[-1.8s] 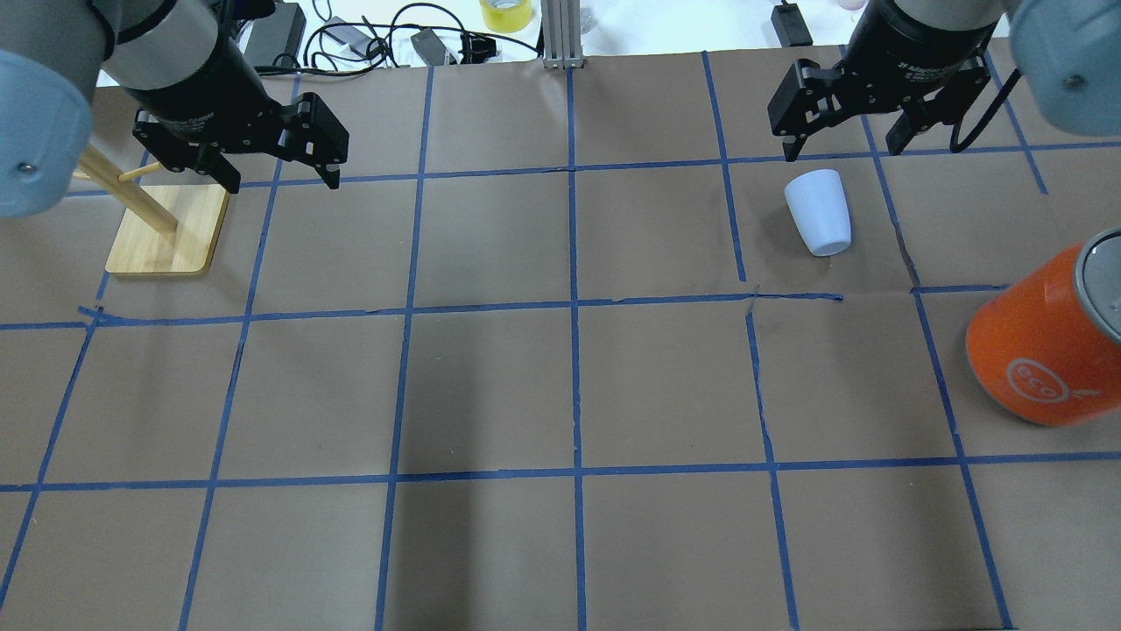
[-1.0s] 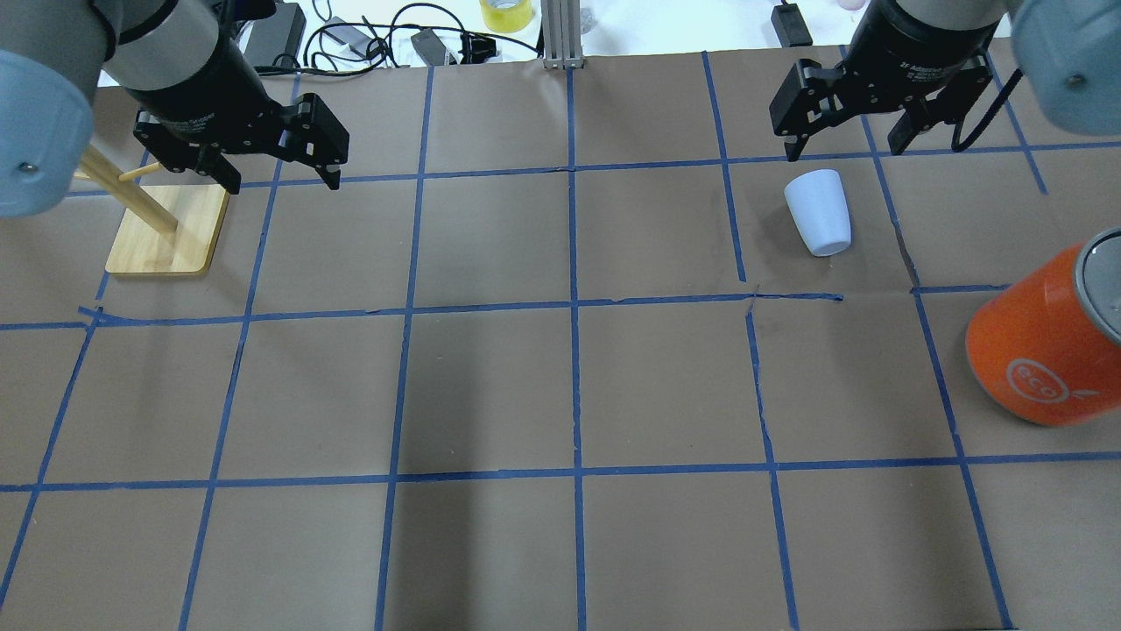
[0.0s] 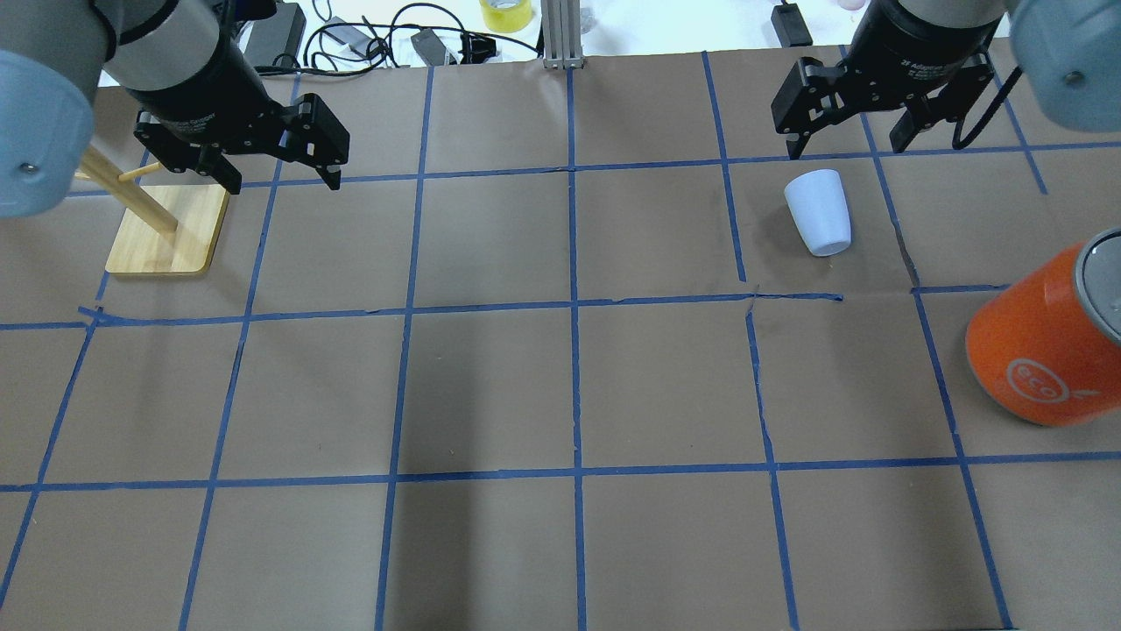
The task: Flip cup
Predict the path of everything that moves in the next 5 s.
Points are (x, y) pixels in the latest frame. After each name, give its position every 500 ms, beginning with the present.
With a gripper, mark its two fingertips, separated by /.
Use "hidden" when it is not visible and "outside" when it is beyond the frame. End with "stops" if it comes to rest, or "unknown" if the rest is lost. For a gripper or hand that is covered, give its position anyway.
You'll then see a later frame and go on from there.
pale blue cup: (818, 212) (818, 212) (818, 212) (818, 212) (817, 209) (814, 200) (811, 192) (716, 205) (611, 221) (549, 238) (546, 257)
robot's right gripper: (796, 150)/(891, 144) (798, 161)/(883, 157) (812, 158)/(881, 152) (801, 187)/(861, 179) (795, 209)/(852, 200) (795, 214)/(846, 206) (787, 194)/(835, 184) (686, 191)/(728, 167) (575, 229)/(603, 189) (533, 268)/(542, 221) (538, 289)/(533, 242)

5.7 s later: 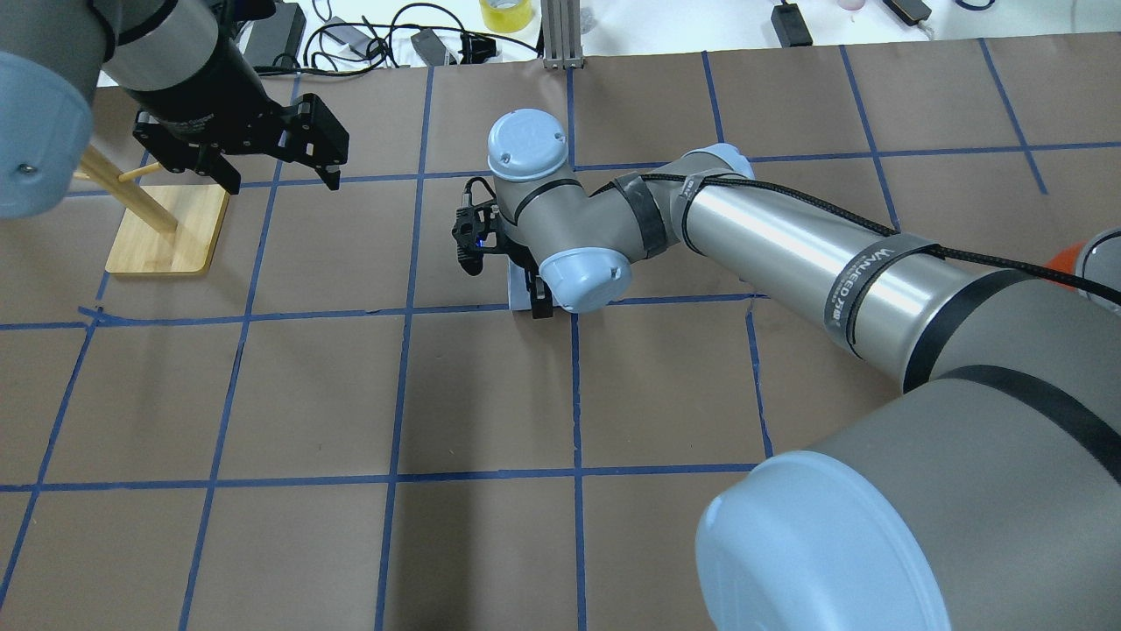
robot's left gripper: (242, 187)/(332, 181) (242, 187)/(332, 181) (242, 186)/(332, 180) (238, 179)/(328, 171) (295, 181)/(368, 158) (387, 206)/(432, 164) (439, 249)/(473, 212) (484, 262)/(516, 227) (505, 269)/(537, 235) (521, 269)/(546, 238) (534, 262)/(546, 247)
robot's right gripper: (545, 309)/(540, 262) (546, 297)/(541, 242) (576, 253)/(579, 191) (680, 198)/(707, 133) (774, 187)/(838, 138) (780, 168)/(872, 152) (777, 159)/(874, 158) (769, 148)/(866, 147) (768, 132)/(864, 131) stops

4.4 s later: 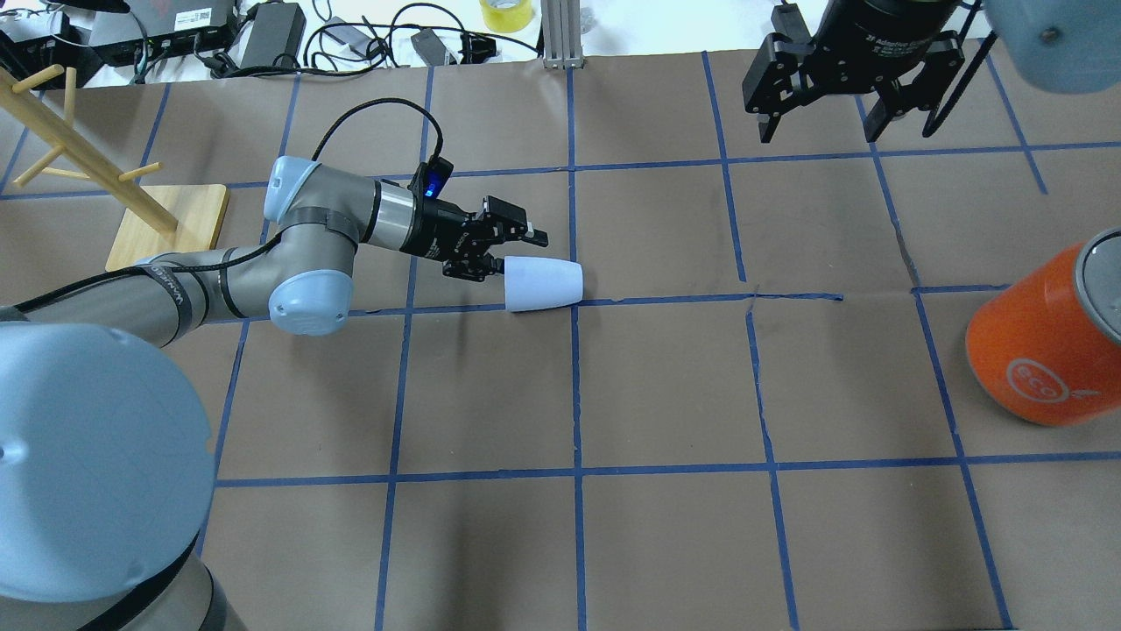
pale blue cup: (543, 284) (542, 283) (534, 268) (504, 239) (427, 210) (368, 190) (349, 192) (331, 194) (322, 198) stops
robot's left gripper: (517, 270)/(545, 237) (533, 263)/(547, 245) (537, 248)/(539, 245) (518, 201)/(520, 198) (456, 178)/(459, 176) (378, 165)/(382, 164) (344, 150)/(348, 150) (347, 170)/(351, 169) (342, 182)/(346, 182) (339, 185)/(349, 184) (313, 170)/(363, 166)

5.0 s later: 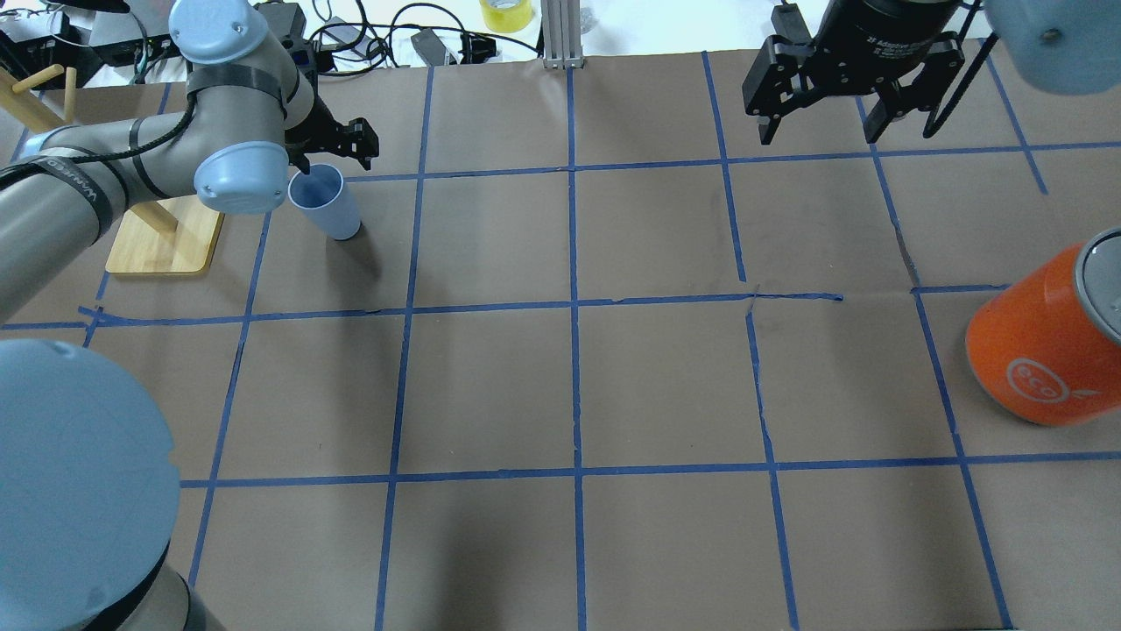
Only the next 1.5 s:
robot's left gripper: (314, 171)/(363, 167) (281, 166)/(350, 161) (263, 175)/(344, 173) (263, 183)/(353, 190)

